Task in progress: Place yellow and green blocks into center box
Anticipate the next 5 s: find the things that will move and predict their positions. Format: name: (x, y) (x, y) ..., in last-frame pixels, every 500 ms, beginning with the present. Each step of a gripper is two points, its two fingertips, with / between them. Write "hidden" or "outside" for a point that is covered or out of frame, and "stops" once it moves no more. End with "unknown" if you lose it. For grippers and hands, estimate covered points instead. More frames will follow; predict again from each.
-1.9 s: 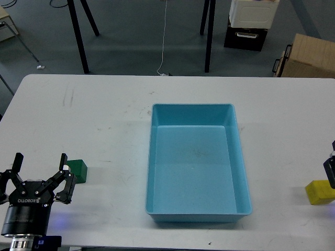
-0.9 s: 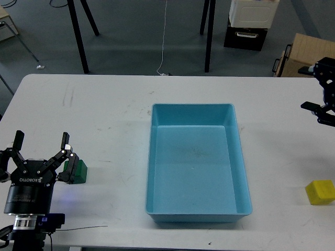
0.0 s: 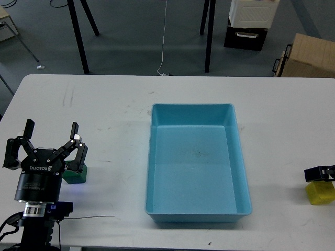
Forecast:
yellow block: (321, 192) (321, 192) (290, 157) (217, 148) (190, 161) (191, 165) stops
left gripper: (30, 121)/(75, 124) (37, 124)/(80, 127) (39, 123)/(83, 126) (36, 123)/(80, 125) (36, 123)/(80, 125) (38, 119)/(81, 122) (37, 113)/(82, 117) (24, 105)/(70, 107) outside outside (23, 5)/(56, 39)
right gripper: (307, 177)/(308, 172) (304, 189)/(308, 183) (276, 158)/(280, 152) (204, 152)/(208, 146) (173, 137)/(175, 132) (218, 78)/(230, 55) outside outside outside outside outside

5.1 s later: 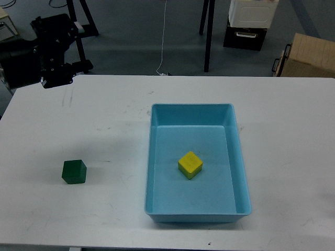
green block: (75, 172) (75, 172) (75, 172) (75, 172) (74, 173) (110, 123) (153, 118) (188, 137) (191, 150) (197, 159) (197, 157)
left gripper: (96, 30)/(91, 65) (92, 92)/(90, 113) (87, 154)/(89, 161) (89, 163)/(91, 168) (84, 164)/(85, 170) (119, 116)/(120, 121) (164, 111)/(165, 116) (200, 130)/(200, 135) (203, 141)/(204, 147) (216, 125)/(218, 132) (205, 32)/(218, 41)

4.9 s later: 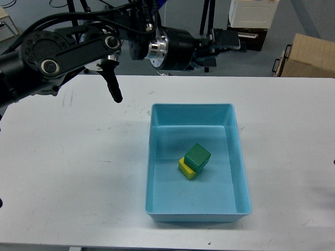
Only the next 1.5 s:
left gripper: (236, 37)/(243, 47) (59, 9)/(97, 18) (0, 91)/(35, 94) (0, 145)/(33, 146)
right gripper: outside (334, 129)/(334, 129) (325, 147)/(334, 147) (316, 163)/(334, 163)

